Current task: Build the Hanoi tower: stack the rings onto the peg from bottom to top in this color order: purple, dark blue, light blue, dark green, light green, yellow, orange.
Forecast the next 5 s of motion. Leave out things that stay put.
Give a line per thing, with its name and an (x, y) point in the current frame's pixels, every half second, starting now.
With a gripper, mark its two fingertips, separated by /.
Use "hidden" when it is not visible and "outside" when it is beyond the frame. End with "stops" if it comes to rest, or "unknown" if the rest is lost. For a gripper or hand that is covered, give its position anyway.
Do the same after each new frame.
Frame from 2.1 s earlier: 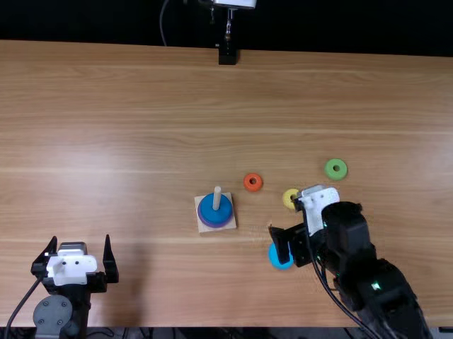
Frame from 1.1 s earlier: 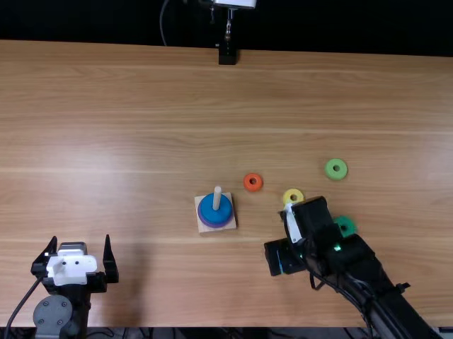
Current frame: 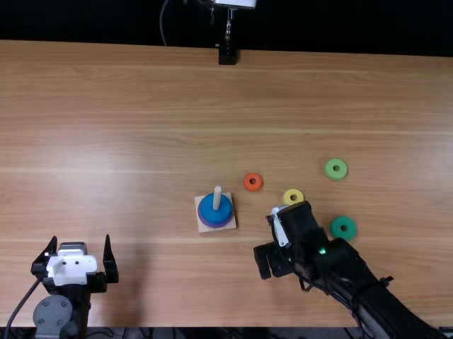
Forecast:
light blue ring: hidden hidden hidden hidden hidden hidden hidden hidden hidden (228, 183) (218, 184)
robot's right gripper: (255, 257)/(292, 244) (259, 256)/(297, 243) (261, 255)/(295, 244) (264, 256)/(294, 246) (268, 255)/(294, 246) (269, 251)/(294, 242) (262, 223)/(290, 213) (239, 205)/(268, 191) (219, 189)/(248, 175) (210, 189)/(239, 175) (204, 189)/(233, 174)

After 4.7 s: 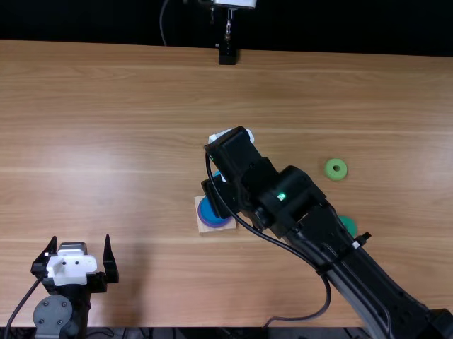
light blue ring: (225, 184) (213, 184) (212, 184) (212, 185) (212, 186) (216, 183) (218, 181) (218, 182) (218, 183) (218, 183) hidden
robot's right gripper: (208, 190)/(237, 175) (196, 189)/(225, 174) (195, 190)/(224, 175) (195, 192)/(224, 176) (195, 192)/(224, 176) (200, 188)/(229, 173) stops

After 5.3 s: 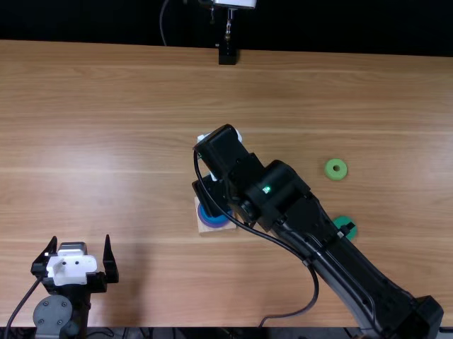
light blue ring: hidden (214, 187) (214, 187) hidden (215, 206) stops
robot's right gripper: (200, 191)/(228, 176) (198, 193)/(226, 177) (199, 194)/(227, 179) (197, 195)/(228, 178) (193, 198)/(231, 176) (169, 157)/(213, 135) (246, 128)/(292, 113) (321, 144)/(369, 140) (325, 178)/(368, 181) (321, 191)/(363, 194) (325, 204)/(366, 209)

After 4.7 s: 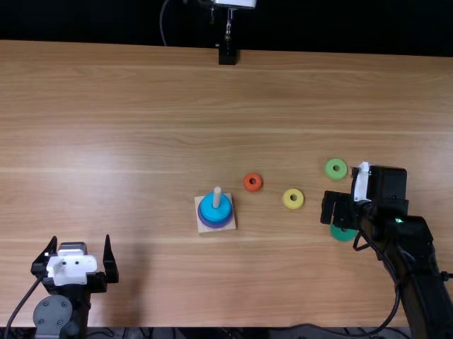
robot's right gripper: (324, 200)/(365, 204) (327, 212)/(368, 217) (324, 217)/(364, 222) (323, 220)/(363, 226) (321, 222)/(361, 228) (329, 224)/(353, 227) (329, 224)/(354, 227) (311, 204)/(338, 203) (279, 193)/(307, 185) (247, 193)/(275, 179) (219, 193)/(246, 177)

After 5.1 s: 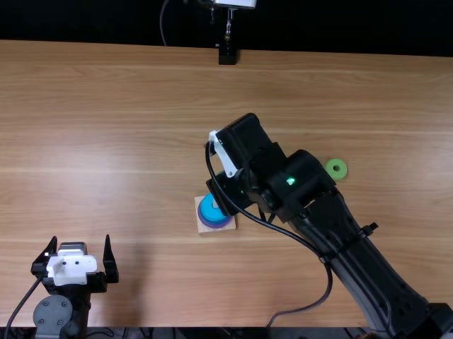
robot's right gripper: (212, 192)/(238, 175) (205, 194)/(230, 177) (203, 194)/(227, 178) (201, 195)/(228, 177) (193, 192)/(228, 169) (178, 169)/(217, 143) (251, 128)/(294, 118) (304, 132)/(346, 132) (314, 141)/(355, 143) (311, 154)/(350, 157) (314, 159)/(352, 163)

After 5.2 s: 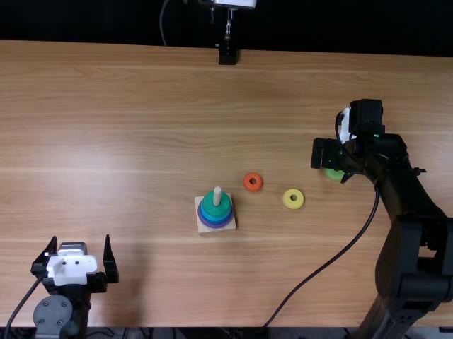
robot's right gripper: (314, 154)/(353, 158) (314, 153)/(352, 157) (316, 160)/(354, 164) (325, 162)/(346, 164) (323, 167)/(346, 168) (292, 164)/(317, 161) (240, 175)/(264, 164) (215, 187)/(239, 172) (208, 186)/(232, 171) (203, 186)/(228, 171) (200, 188)/(224, 173)

